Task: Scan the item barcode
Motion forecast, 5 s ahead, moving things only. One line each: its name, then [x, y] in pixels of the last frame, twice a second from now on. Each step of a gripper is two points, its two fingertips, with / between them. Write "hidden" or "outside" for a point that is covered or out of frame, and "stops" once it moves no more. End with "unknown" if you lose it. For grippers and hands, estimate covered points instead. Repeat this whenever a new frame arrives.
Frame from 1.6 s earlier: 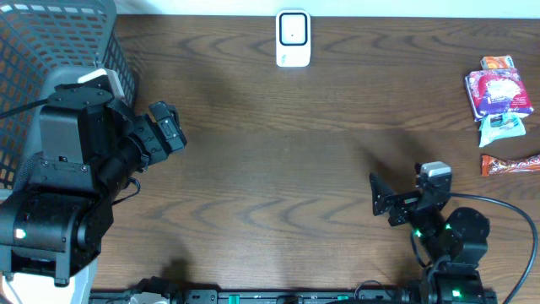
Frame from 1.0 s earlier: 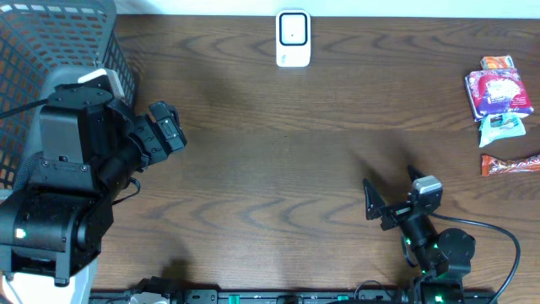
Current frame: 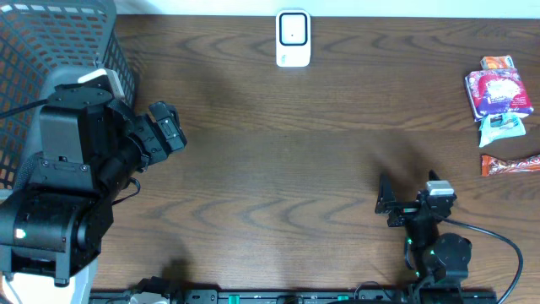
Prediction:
robot's left gripper: [121, 126]/[174, 111] [121, 126]/[174, 111] [121, 126]/[174, 111] [121, 126]/[174, 111] [121, 126]/[174, 111] [121, 126]/[174, 111] [121, 135]/[174, 120] [131, 157]/[183, 152] [147, 183]/[195, 189] [131, 170]/[181, 172] [140, 158]/[189, 166]

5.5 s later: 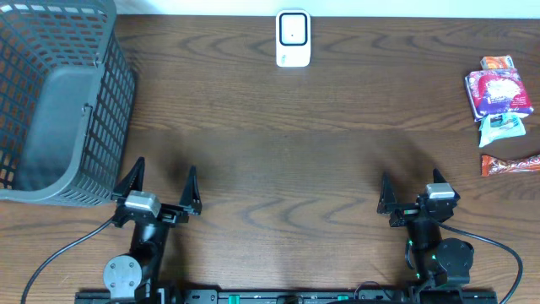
robot's left gripper: [143, 157]/[191, 166] [153, 164]/[197, 171] [148, 170]/[192, 172] [143, 172]/[187, 171] stops

